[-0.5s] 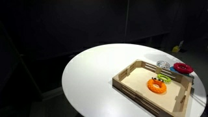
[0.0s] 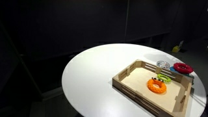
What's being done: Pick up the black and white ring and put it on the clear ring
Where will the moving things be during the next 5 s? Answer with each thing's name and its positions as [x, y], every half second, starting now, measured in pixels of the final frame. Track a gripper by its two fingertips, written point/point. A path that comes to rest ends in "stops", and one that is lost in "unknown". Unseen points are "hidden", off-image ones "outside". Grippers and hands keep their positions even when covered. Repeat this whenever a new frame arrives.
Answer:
black and white ring: [157, 80] [157, 80] [157, 80] [157, 80] [157, 80] [157, 80] [157, 80] [157, 77] [151, 66] [155, 53] [162, 50]
lime green ring: [164, 78] [164, 78] [164, 78] [164, 78] [164, 78] [164, 78] [164, 78] [164, 77] [160, 77] stops
gripper: outside [207, 43]/[200, 50] [190, 45]/[183, 51] [176, 55]/[171, 61] [167, 66]/[162, 72] [162, 72]/[157, 80] [159, 77]/[156, 82] [156, 78]/[156, 79] [151, 66]/[150, 67] [154, 52]/[152, 52] [162, 49]/[161, 49]

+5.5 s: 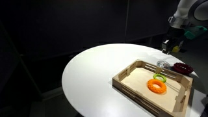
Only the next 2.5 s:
black and white ring: [166, 52] [165, 62] stops
gripper: [165, 52]/[164, 53] [167, 56]/[165, 58] [170, 53]/[162, 57] [176, 49]/[168, 52] [188, 39]/[180, 42] [198, 22]/[190, 24]

